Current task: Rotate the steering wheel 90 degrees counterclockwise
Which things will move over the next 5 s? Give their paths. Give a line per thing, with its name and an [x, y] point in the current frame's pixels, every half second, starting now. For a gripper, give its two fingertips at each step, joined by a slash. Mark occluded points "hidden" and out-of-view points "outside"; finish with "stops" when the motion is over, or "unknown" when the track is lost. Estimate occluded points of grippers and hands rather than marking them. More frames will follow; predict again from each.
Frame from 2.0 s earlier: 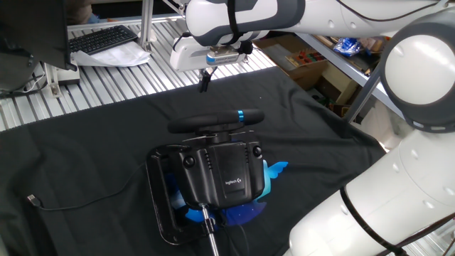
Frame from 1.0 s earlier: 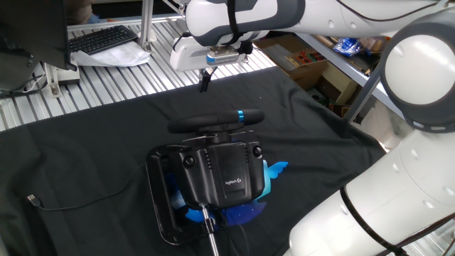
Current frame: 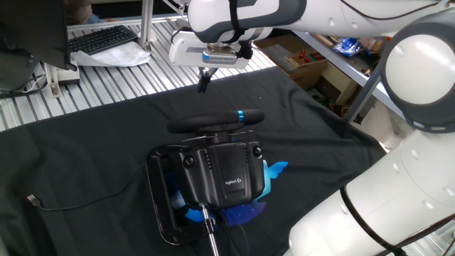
gripper: [201, 91]/[201, 91] [200, 91]/[200, 91] [198, 91]/[198, 91] [197, 91]/[197, 91] [193, 97]/[193, 97] [189, 103]/[189, 103] [188, 106]/[188, 106] [188, 105]/[188, 105] [186, 105]/[186, 105] [188, 105]/[188, 105] [184, 106]/[184, 106]

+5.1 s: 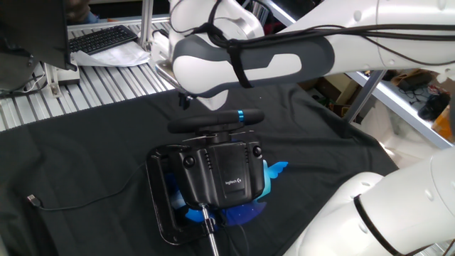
gripper: [183, 107]/[183, 107] [180, 108]/[180, 108] [178, 114]/[178, 114] [179, 114]/[179, 114] [180, 115]/[180, 115] [181, 115]/[181, 115] [181, 115]/[181, 115] [181, 115]/[181, 115] [190, 127]/[172, 104] [187, 128]/[173, 103] [187, 129]/[174, 103]

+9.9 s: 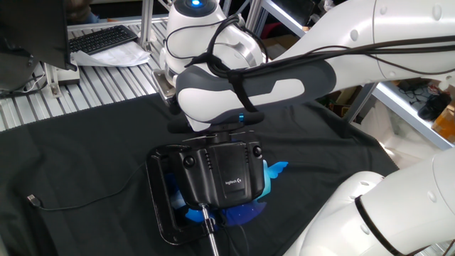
gripper: [187, 129]/[174, 104] [188, 129]/[174, 104] [188, 130]/[175, 104] [188, 129]/[174, 104] [189, 131]/[176, 105] [189, 131]/[176, 105] [188, 130]/[175, 104] [187, 129]/[174, 103] [193, 129]/[175, 106] [198, 129]/[175, 109] [204, 129]/[177, 113]

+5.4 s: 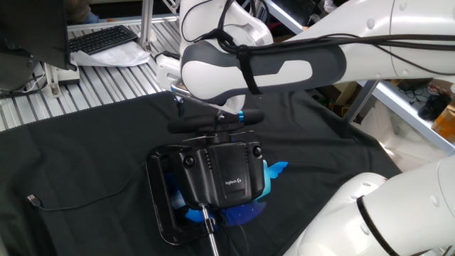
gripper: [212, 127]/[182, 116] [214, 128]/[185, 115] [212, 129]/[187, 113] [211, 129]/[188, 110] [211, 129]/[188, 110] [211, 129]/[188, 110] [207, 124]/[194, 114] [215, 118]/[201, 109] [221, 113]/[208, 106] [219, 114]/[207, 107] [211, 113]/[201, 106]

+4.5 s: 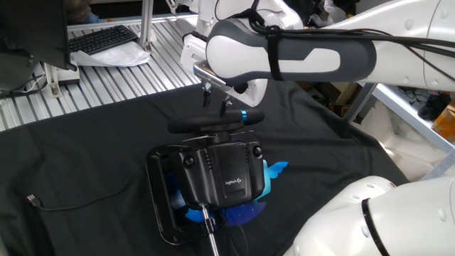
gripper: [219, 114]/[207, 107] [211, 113]/[201, 106] [204, 114]/[197, 107] [202, 115]/[196, 108] [200, 115]/[197, 110] [196, 116]/[194, 112] [191, 119]/[190, 116] stops

